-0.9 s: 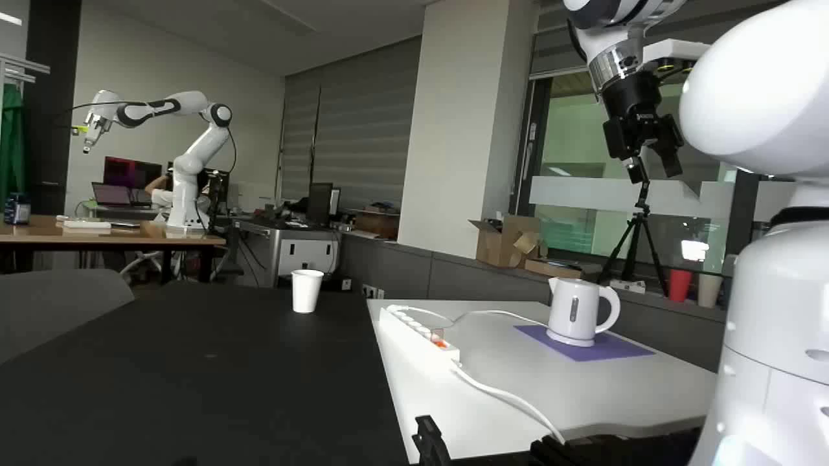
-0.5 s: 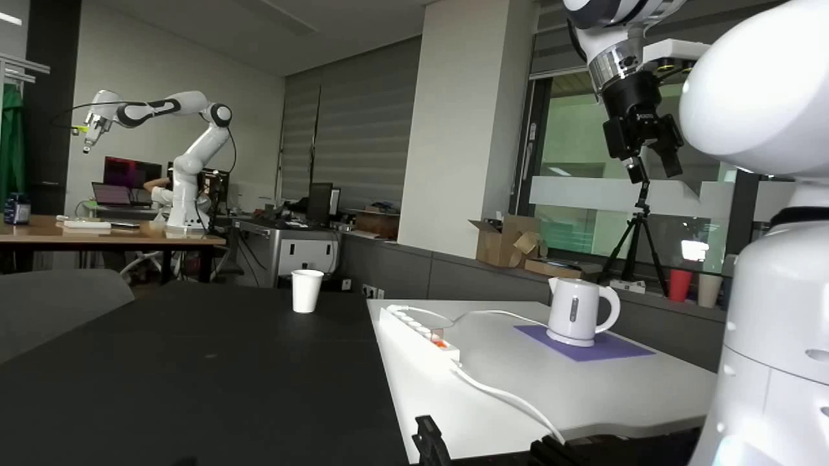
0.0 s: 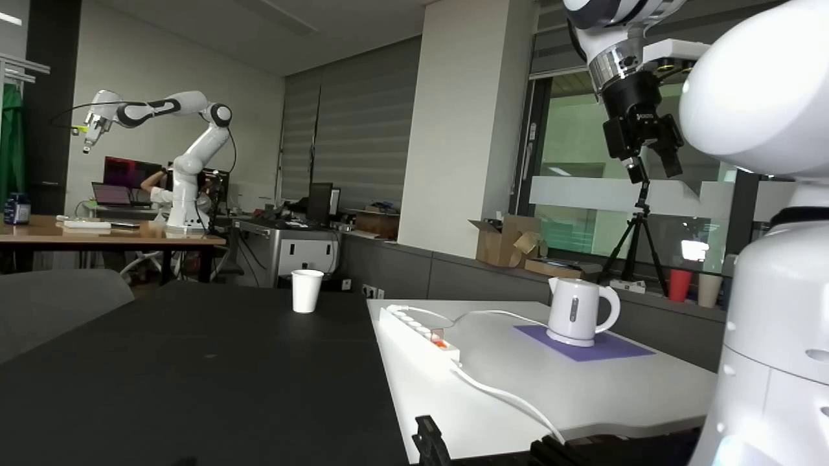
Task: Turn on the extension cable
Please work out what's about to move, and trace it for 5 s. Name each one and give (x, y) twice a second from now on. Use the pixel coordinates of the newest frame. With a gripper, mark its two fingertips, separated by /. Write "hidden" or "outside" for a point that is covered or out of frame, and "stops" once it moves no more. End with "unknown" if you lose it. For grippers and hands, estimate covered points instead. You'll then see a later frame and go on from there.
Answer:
gripper: (672, 175)/(640, 181) (650, 184)/(620, 189) (584, 221)/(556, 227) (544, 240)/(515, 247) (544, 239)/(516, 246) (544, 239)/(516, 246) (519, 242)/(492, 247) (489, 274)/(477, 276) (460, 286)/(460, 286) stops

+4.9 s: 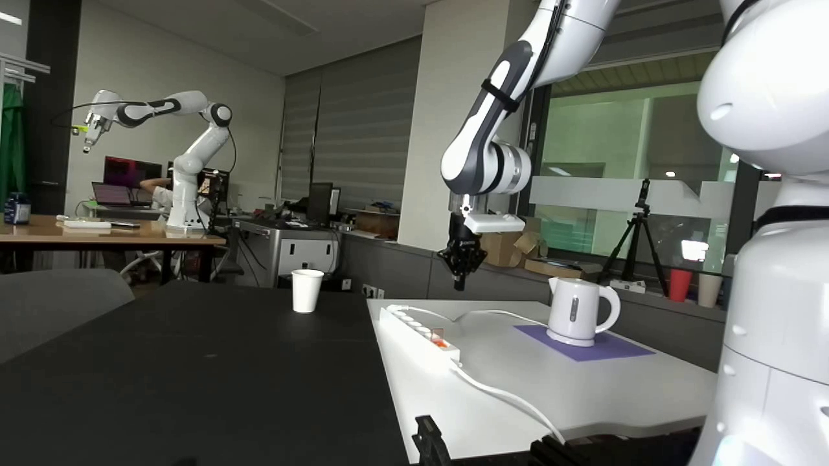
gripper: (458, 289)/(458, 289) (450, 314)/(449, 314) (444, 336)/(444, 336) (440, 341)/(439, 341) (440, 341)/(440, 341) (441, 343)/(441, 343) (441, 343)/(441, 343) (444, 343)/(444, 343) (453, 344)/(453, 344) (456, 344)/(455, 344) (445, 326)/(445, 326)

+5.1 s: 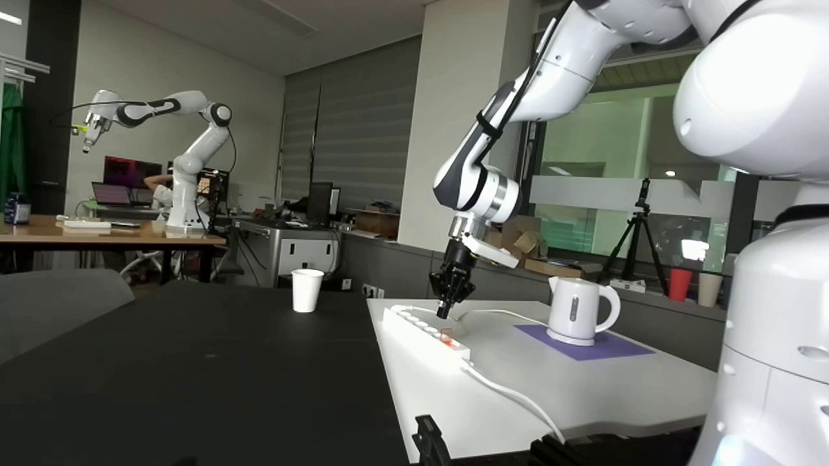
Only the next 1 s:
gripper: (442, 318)/(441, 318) (454, 308)/(440, 307) (467, 300)/(442, 303)

